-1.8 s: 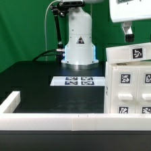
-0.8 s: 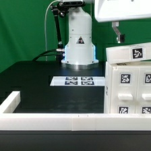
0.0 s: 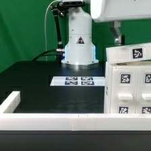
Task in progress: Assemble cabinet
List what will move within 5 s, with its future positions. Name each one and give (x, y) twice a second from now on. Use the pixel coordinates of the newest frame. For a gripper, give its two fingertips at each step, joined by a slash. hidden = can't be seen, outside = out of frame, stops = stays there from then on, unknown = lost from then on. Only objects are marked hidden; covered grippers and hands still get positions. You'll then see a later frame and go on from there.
white cabinet top with markers: (135, 53) (135, 53) (135, 53) (135, 53) (133, 53) (132, 52) (132, 52) (134, 52) (134, 52) (135, 53) (136, 53)
gripper: (123, 44)/outside (128, 42)/(147, 39) (131, 44)/(135, 41) (129, 52)/(130, 47) (125, 53)/(127, 49) (123, 53)/(127, 50) (118, 52)/(136, 50) (121, 51)/(146, 51) (125, 50)/(150, 52) (131, 51)/outside (137, 51)/outside

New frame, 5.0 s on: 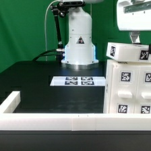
white cabinet top with markers: (136, 53) (133, 54) stops
gripper: (137, 51)/outside (145, 51)/(150, 52) (149, 44)/outside (142, 44)/outside (137, 44)/outside (135, 45)/outside (138, 46)/outside (141, 50)/(148, 46) (139, 56)/(147, 50) (139, 55)/(145, 51) (134, 55)/(149, 52)

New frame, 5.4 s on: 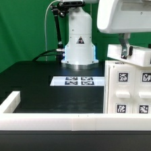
gripper: (128, 54)/(150, 53) (125, 53)/outside (121, 54)/(147, 55) (122, 53)/(140, 55) (127, 54)/(131, 55) (132, 53)/(127, 55) (133, 49)/(129, 51) (136, 40)/(137, 39) (125, 44)/(150, 41) (119, 45)/outside (111, 45)/(150, 41)

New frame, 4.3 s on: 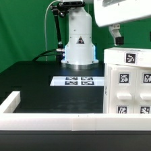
white cabinet top with markers: (132, 57) (132, 57) (132, 57) (132, 57) (132, 57) (132, 57) (132, 57) (132, 57) (132, 58) (131, 58) (129, 58)
white cabinet body with doors: (133, 93) (133, 93) (133, 93) (133, 93) (133, 93) (133, 93) (133, 93) (132, 93) (131, 93) (130, 93) (128, 93)
gripper: (121, 45)/outside (113, 45)/outside (108, 39)/(147, 36) (116, 39)/(143, 39) (123, 42)/(138, 41) (122, 49)/(142, 46) (120, 54)/(140, 51) (121, 53)/(136, 51) (119, 53)/(139, 51) (118, 52)/(144, 52) (119, 52)/(144, 53)

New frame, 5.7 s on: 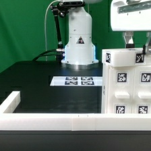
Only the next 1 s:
gripper: (132, 51)/(146, 53) (139, 52)/(143, 54) (141, 51)/(142, 54)

